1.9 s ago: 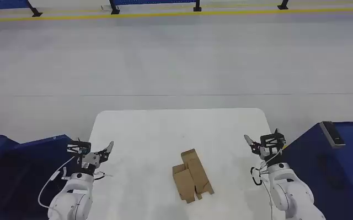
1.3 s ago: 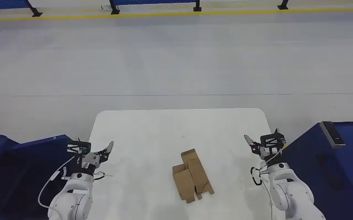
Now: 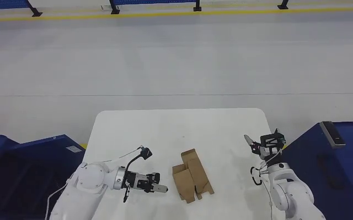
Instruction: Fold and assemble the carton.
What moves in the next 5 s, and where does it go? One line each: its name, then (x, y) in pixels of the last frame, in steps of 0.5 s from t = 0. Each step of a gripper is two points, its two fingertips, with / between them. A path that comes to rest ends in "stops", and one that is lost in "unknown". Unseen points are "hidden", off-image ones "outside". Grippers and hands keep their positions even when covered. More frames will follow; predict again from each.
brown cardboard carton: (192, 177) (193, 176) (193, 176) (194, 176) (195, 171) (196, 166) (200, 167) (210, 168) (215, 167) (216, 167) (210, 148)
left gripper: (168, 190)/(159, 189) (173, 188)/(166, 189) (179, 185)/(173, 189) (184, 183)/(180, 189) (183, 181)/(180, 185) (181, 179)/(179, 181) (183, 182)/(182, 183) (193, 182)/(192, 183) (192, 180)/(191, 181) (164, 168)/(165, 170) (158, 167)/(158, 168)
right gripper: (245, 135)/(277, 129) (245, 135)/(277, 129) (245, 135)/(277, 129) (245, 135)/(277, 129) (238, 145)/(259, 138) (231, 155)/(242, 148) (226, 155)/(229, 156) (220, 161)/(224, 159) (220, 162)/(222, 161) (221, 162)/(222, 162) (218, 147)/(220, 147)

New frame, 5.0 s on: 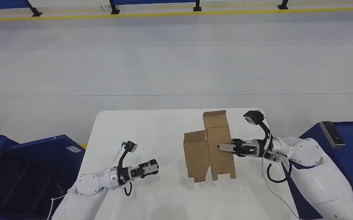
brown cardboard carton: (210, 148) (198, 136) (214, 131) (213, 116) (212, 94) (216, 102) (206, 113) (249, 94) (233, 119) (227, 139) (263, 136)
right gripper: (218, 147)/(220, 147) (207, 138)/(209, 139) (218, 126)/(218, 129) (215, 120)/(213, 121) (215, 106)/(214, 105) (227, 101)/(226, 103) (216, 114)/(217, 116) (252, 103)/(253, 102) (239, 124)/(238, 124) (236, 139)/(235, 139) (275, 129)/(275, 126)

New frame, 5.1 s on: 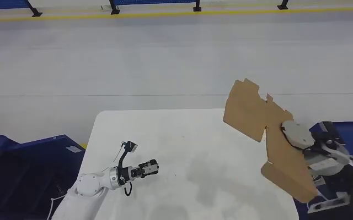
brown cardboard carton: (270, 135) (254, 121) (195, 146) (195, 149) (225, 106) (225, 123) (219, 142) (208, 151) (197, 163) (190, 169) (192, 178)
left gripper: (158, 167)/(158, 168) (158, 167)/(158, 168) (158, 167)/(158, 168) (158, 167)/(158, 168) (158, 167)/(158, 168) (158, 167)/(158, 168) (154, 162)/(158, 164) (157, 158)/(164, 161) (176, 168)/(176, 170) (182, 173)/(180, 174) (184, 181)/(182, 182)
right gripper: (282, 126)/(283, 124) (253, 131)/(256, 130) (207, 146)/(209, 146) (206, 146)/(206, 146) (219, 117)/(219, 116) (231, 121)/(229, 122) (229, 137)/(229, 138) (217, 147)/(218, 148) (204, 159)/(206, 160) (198, 158)/(203, 160) (201, 151)/(205, 155)

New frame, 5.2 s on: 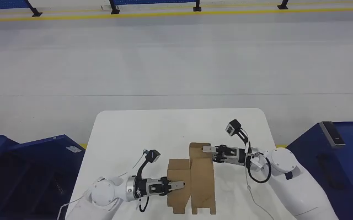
brown cardboard carton: (192, 181) (197, 171) (201, 161) (201, 158) (201, 154) (201, 153) (202, 158) (201, 159) (202, 158) (206, 152) (210, 146)
left gripper: (184, 184)/(183, 185) (180, 177)/(182, 181) (175, 169)/(181, 177) (183, 177)/(180, 169) (190, 184)/(179, 161) (198, 194)/(180, 157) (206, 210)/(193, 168) (208, 209)/(196, 168) (206, 205)/(193, 167) (199, 198)/(182, 160) (193, 190)/(172, 154)
right gripper: (202, 148)/(206, 153) (206, 144)/(209, 147) (210, 140)/(212, 141) (210, 138)/(211, 139) (209, 136)/(211, 137) (207, 136)/(209, 137) (199, 145)/(200, 146) (195, 149)/(196, 150) (197, 147)/(198, 148) (208, 137)/(209, 137) (218, 127)/(220, 126)

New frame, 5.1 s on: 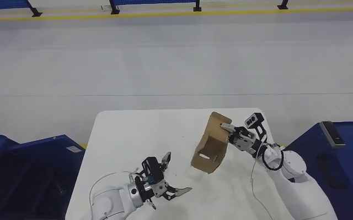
brown cardboard carton: (211, 145) (214, 146) (209, 148) (204, 151) (202, 155) (196, 153) (199, 161) (201, 164) (201, 162) (206, 166) (211, 169)
left gripper: (192, 189)/(170, 152) (191, 175)/(160, 147) (193, 171)/(161, 146) (196, 169)/(164, 146) (189, 159)/(181, 153) (185, 157)/(183, 155) (184, 156)/(182, 154) (184, 156)/(181, 154) (186, 158)/(183, 157) (190, 164)/(188, 162) (195, 169)/(193, 168)
right gripper: (220, 125)/(222, 124) (222, 134)/(221, 135) (217, 136)/(216, 137) (211, 136)/(210, 137) (205, 137)/(204, 138) (224, 118)/(210, 136) (242, 113)/(220, 136) (253, 117)/(228, 140) (249, 129)/(228, 148) (235, 142)/(223, 156) (220, 156)/(218, 164)

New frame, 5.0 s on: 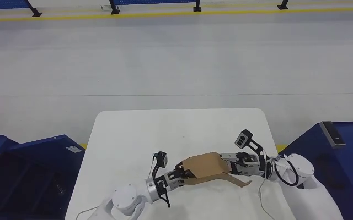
brown cardboard carton: (211, 169) (212, 174) (212, 174) (211, 172) (213, 174) (215, 171) (216, 162) (217, 155) (224, 156) (229, 160) (230, 159)
left gripper: (195, 169)/(193, 168) (195, 169)/(194, 169) (195, 167)/(194, 168) (195, 166)/(194, 167) (198, 170)/(197, 170) (195, 168)/(194, 169) (180, 150)/(181, 160) (167, 136)/(172, 153) (176, 141)/(182, 156) (200, 157)/(200, 164) (216, 157)/(212, 164)
right gripper: (220, 156)/(218, 164) (220, 154)/(218, 162) (220, 155)/(218, 162) (221, 159)/(220, 165) (220, 160)/(220, 164) (218, 158)/(219, 161) (220, 154)/(221, 156) (223, 150)/(224, 152) (229, 154)/(229, 155) (233, 159)/(234, 160) (234, 158)/(234, 159)

